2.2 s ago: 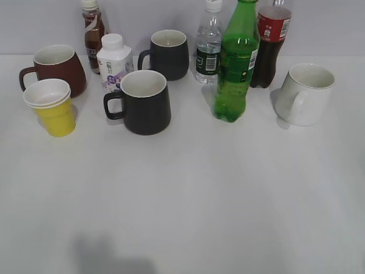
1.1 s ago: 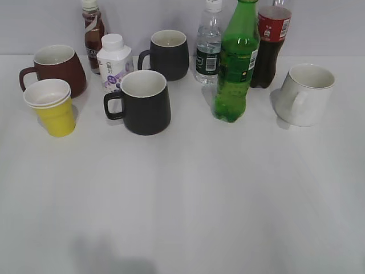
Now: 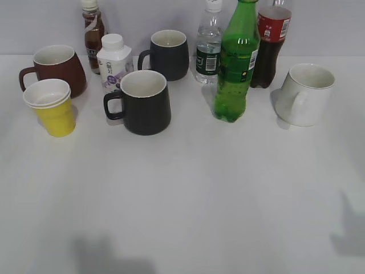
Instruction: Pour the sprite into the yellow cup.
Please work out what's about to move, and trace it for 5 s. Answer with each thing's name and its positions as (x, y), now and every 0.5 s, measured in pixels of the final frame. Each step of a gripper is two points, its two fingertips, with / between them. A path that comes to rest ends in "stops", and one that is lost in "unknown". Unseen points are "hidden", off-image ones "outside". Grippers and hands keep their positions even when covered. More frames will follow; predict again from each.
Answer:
yellow paper cup: (51, 107) (51, 107) (51, 107) (51, 107) (51, 106) (52, 106) (53, 105) (55, 103) (56, 102) (58, 103) (84, 124)
green Sprite bottle: (237, 61) (237, 61) (237, 61) (237, 61) (237, 61) (237, 61) (237, 61) (237, 61) (237, 61) (237, 61) (230, 56)
robot's left gripper: outside outside outside outside/(34, 128) (37, 121)/(69, 127) (52, 118)/(82, 123) (56, 112)/(84, 116) (59, 107)/(84, 111) (60, 103)/(80, 107) (71, 107)/(89, 116) (101, 128)/(115, 142)
robot's right gripper: outside outside (351, 78)/outside (313, 82)/(343, 76) (307, 82)/(337, 76) (307, 73)/(338, 68) (304, 78)/(334, 72) (304, 77)/(334, 72) (253, 100)/(280, 87) (218, 100)/(248, 89) (212, 80)/(242, 73)

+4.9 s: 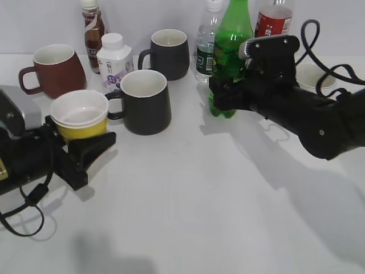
yellow paper cup: (82, 122) (90, 130) (96, 134) (107, 121) (118, 117) (128, 124) (139, 132) (142, 135) (142, 139) (145, 146) (147, 153)
green Sprite bottle: (230, 56) (230, 56) (228, 51) (208, 47) (197, 48) (197, 57) (197, 66) (199, 74) (200, 79) (201, 82) (201, 84)
robot's left gripper: (97, 124)/(111, 137) (106, 131)/(119, 145) (114, 134)/(126, 149) (124, 123)/(136, 137) (140, 116)/(150, 133) (158, 124)/(168, 142) (160, 130)/(169, 148) (157, 141)/(166, 160) (160, 144)/(168, 164) (161, 149)/(169, 170) (162, 158)/(169, 179)
robot's right gripper: (214, 84)/(244, 77) (212, 79)/(233, 74) (211, 75)/(228, 68) (197, 51)/(212, 34) (197, 77)/(204, 54) (200, 79)/(203, 56) (206, 78)/(207, 54) (209, 80)/(208, 56) (211, 81)/(209, 57) stops

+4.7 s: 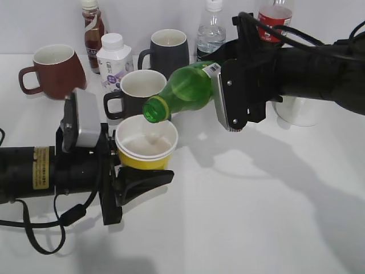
yellow paper cup: (146, 150) (147, 156) (148, 162) (148, 163) (148, 163) (148, 164) (148, 164) (144, 144) (121, 119) (71, 88) (44, 73)
green Sprite bottle: (201, 83) (201, 84) (201, 86) (202, 87) (201, 85) (200, 82) (200, 80) (200, 69) (204, 56) (216, 42) (223, 36)
robot's left gripper: (162, 154)/(169, 175) (163, 162)/(170, 184) (164, 167)/(170, 190) (164, 168)/(170, 191) (164, 169)/(169, 191) (164, 169)/(169, 192) (164, 169)/(169, 192) (165, 157)/(172, 178) (148, 120)/(157, 139) (89, 81)/(102, 94) (49, 72)/(67, 79)
robot's right gripper: (212, 80)/(208, 58) (212, 80)/(207, 58) (213, 80)/(207, 58) (213, 79)/(207, 58) (213, 78)/(207, 57) (211, 74)/(205, 52) (212, 72)/(206, 50) (212, 69)/(209, 46) (208, 68)/(214, 45) (201, 58)/(216, 43) (209, 62)/(226, 55)

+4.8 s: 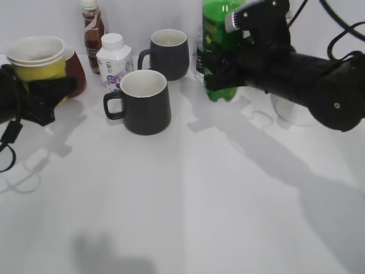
yellow paper cup: (40, 69) (50, 80) (59, 91) (64, 99) (65, 106) (65, 112) (61, 114) stops
green Sprite bottle: (222, 33) (223, 41) (224, 49) (223, 53) (221, 56) (220, 58) (220, 58) (223, 60) (225, 62) stops
robot's left gripper: (56, 73)/(73, 81) (59, 86)/(75, 92) (71, 97)/(86, 103) (72, 97)/(93, 108) (69, 107)/(90, 118) (62, 112)/(85, 123) (56, 112)/(82, 124) (51, 135)/(79, 147) (34, 143)/(63, 151) (21, 152)/(49, 154) outside/(19, 161)
robot's right gripper: (207, 58)/(224, 50) (212, 61)/(229, 55) (209, 69)/(226, 63) (208, 74)/(225, 68) (206, 77)/(223, 71) (203, 81)/(219, 75) (199, 83)/(223, 74) (203, 87)/(227, 78) (203, 93)/(230, 83) (212, 107)/(240, 98) (229, 132)/(257, 123)

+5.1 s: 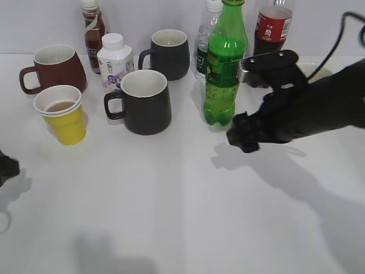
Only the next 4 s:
robot's left gripper: outside/(14, 165) outside outside stops
robot's right gripper: (232, 136)/(262, 127) (309, 166)/(344, 150) outside outside stops

